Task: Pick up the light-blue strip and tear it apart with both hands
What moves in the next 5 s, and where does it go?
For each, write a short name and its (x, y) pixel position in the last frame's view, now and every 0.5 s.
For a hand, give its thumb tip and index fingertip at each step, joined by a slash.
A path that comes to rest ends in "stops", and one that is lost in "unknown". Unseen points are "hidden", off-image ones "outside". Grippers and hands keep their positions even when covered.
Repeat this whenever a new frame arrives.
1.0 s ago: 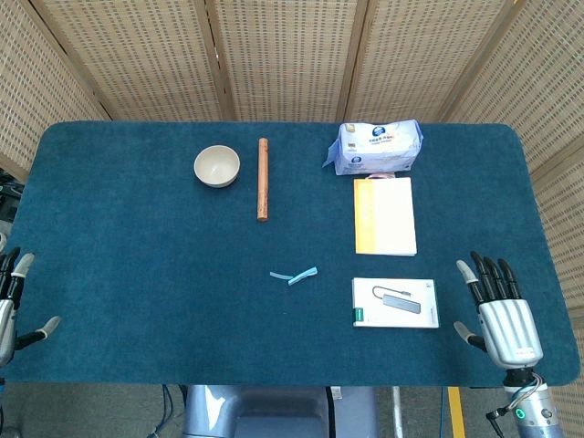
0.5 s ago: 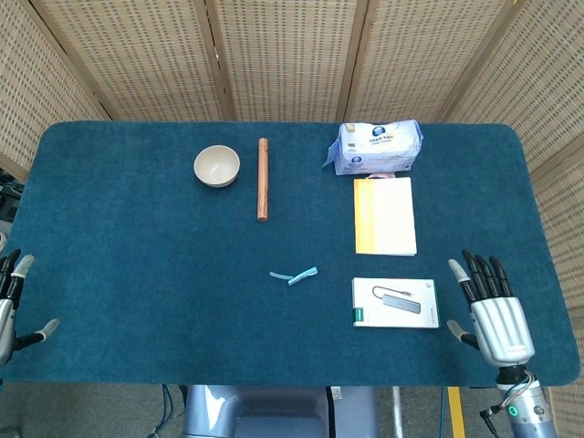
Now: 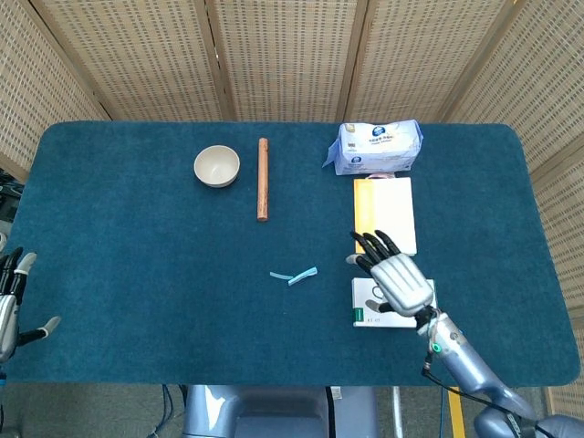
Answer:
wider light-blue strip piece: (303, 276) (303, 276) (303, 276) (303, 276) (303, 276) (302, 278) (291, 278) (278, 272) (270, 267) stops
thinner light-blue strip piece: (281, 276) (281, 276) (281, 276) (281, 276) (281, 276) (281, 280) (270, 282) (256, 275) (248, 269) stops
left robot hand: (58, 318)/(34, 255) (63, 316)/(41, 251) (64, 316)/(42, 252) (64, 316)/(43, 252) (65, 316)/(44, 252) (65, 316)/(45, 252) (75, 304)/(62, 239) (161, 261)/(170, 207) (212, 260)/(224, 222) (223, 273)/(231, 245) (241, 272)/(245, 255)
right robot hand: (368, 302)/(348, 260) (322, 282)/(308, 255) (318, 282)/(305, 261) (317, 280)/(305, 265) (314, 278)/(304, 266) (310, 278)/(304, 270) (298, 276)/(295, 271) (288, 271)/(283, 265) (279, 267)/(275, 260) stops

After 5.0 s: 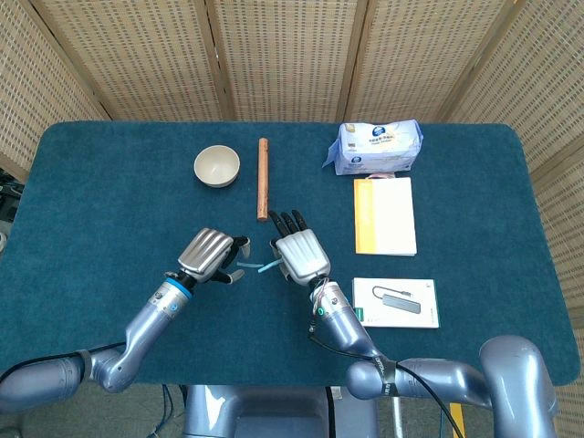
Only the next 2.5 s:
wider light-blue strip piece: (272, 265) (273, 264) (275, 263) (280, 261) (289, 258) (292, 263)
thinner light-blue strip piece: (250, 266) (250, 266) (251, 264) (241, 261) (216, 253) (173, 251)
left robot hand: (243, 272)/(246, 255) (247, 269)/(250, 256) (248, 267)/(251, 258) (238, 264)/(240, 257) (213, 257)/(214, 250) (170, 254)/(175, 226)
right robot hand: (282, 265)/(277, 258) (283, 264)/(279, 258) (285, 263)/(281, 257) (289, 262)/(286, 255) (298, 259)/(295, 252) (305, 263)/(293, 227)

